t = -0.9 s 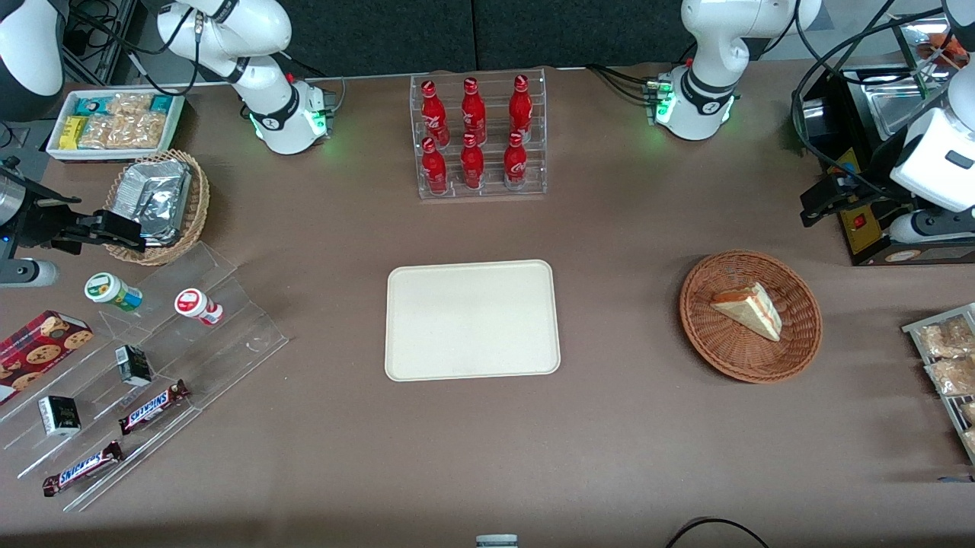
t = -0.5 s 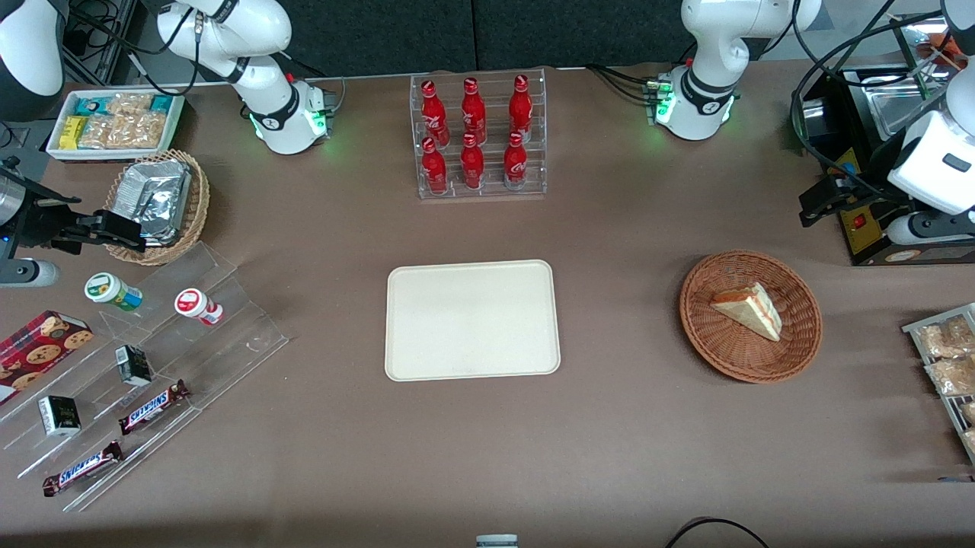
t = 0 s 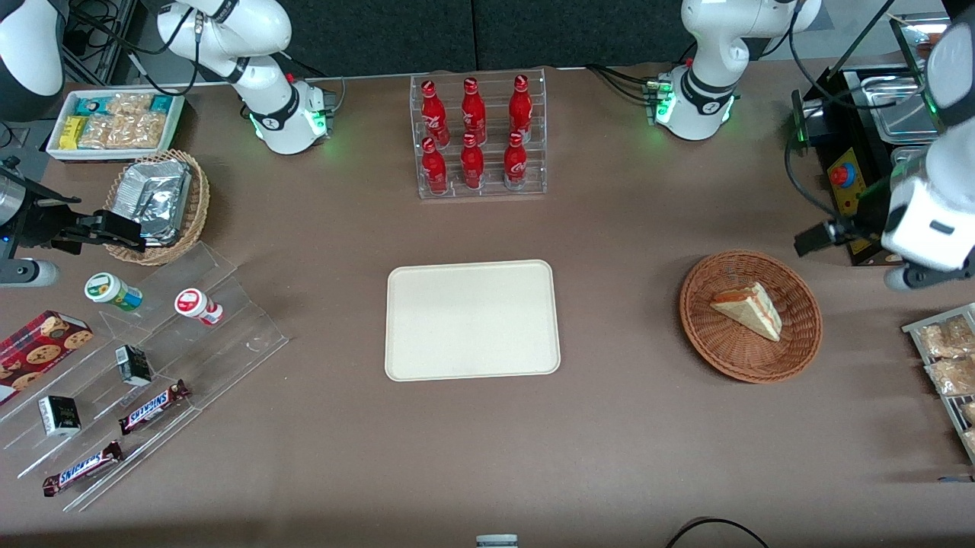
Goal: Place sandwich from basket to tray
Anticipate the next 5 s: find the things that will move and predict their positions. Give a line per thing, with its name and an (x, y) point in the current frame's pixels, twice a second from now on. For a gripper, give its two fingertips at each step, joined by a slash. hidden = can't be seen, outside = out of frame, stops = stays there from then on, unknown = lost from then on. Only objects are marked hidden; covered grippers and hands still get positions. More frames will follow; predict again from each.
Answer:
triangular sandwich: (750, 311) (750, 311) (750, 311) (750, 311) (750, 311) (750, 311) (743, 308) (729, 303) (684, 295) (612, 301) (539, 306)
gripper: (801, 251)/(857, 233) (796, 292)/(832, 257) (762, 296)/(788, 263) (759, 298)/(780, 265) (754, 313)/(770, 280) (744, 317)/(759, 286) (740, 309)/(746, 299) (731, 288)/(737, 280) (668, 278)/(678, 272) (565, 279)/(574, 276) (520, 284)/(529, 283)

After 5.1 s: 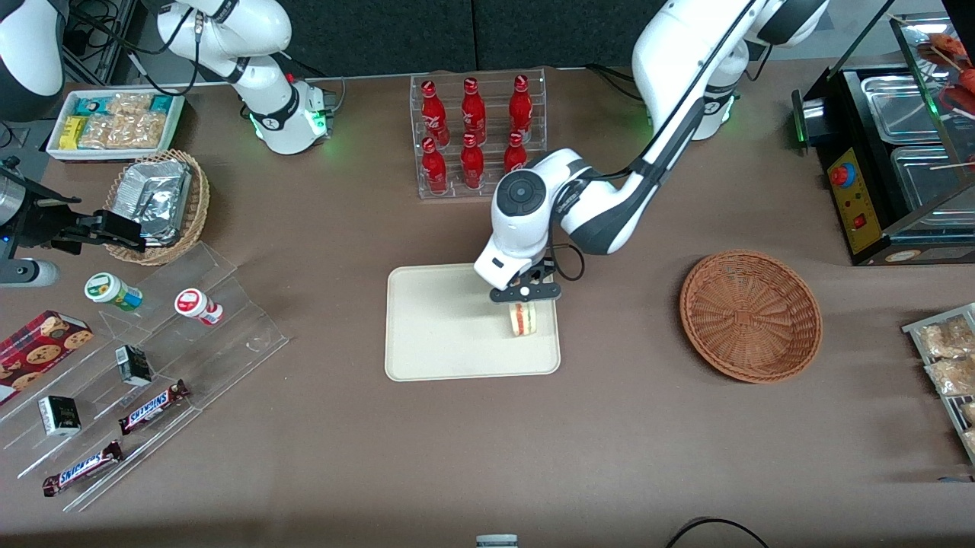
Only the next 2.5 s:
gripper: (516, 285)/(525, 284) (505, 288)/(513, 287) (494, 298)/(521, 295) (535, 300)/(580, 284) (654, 264)/(705, 241) (785, 223)/(845, 205)

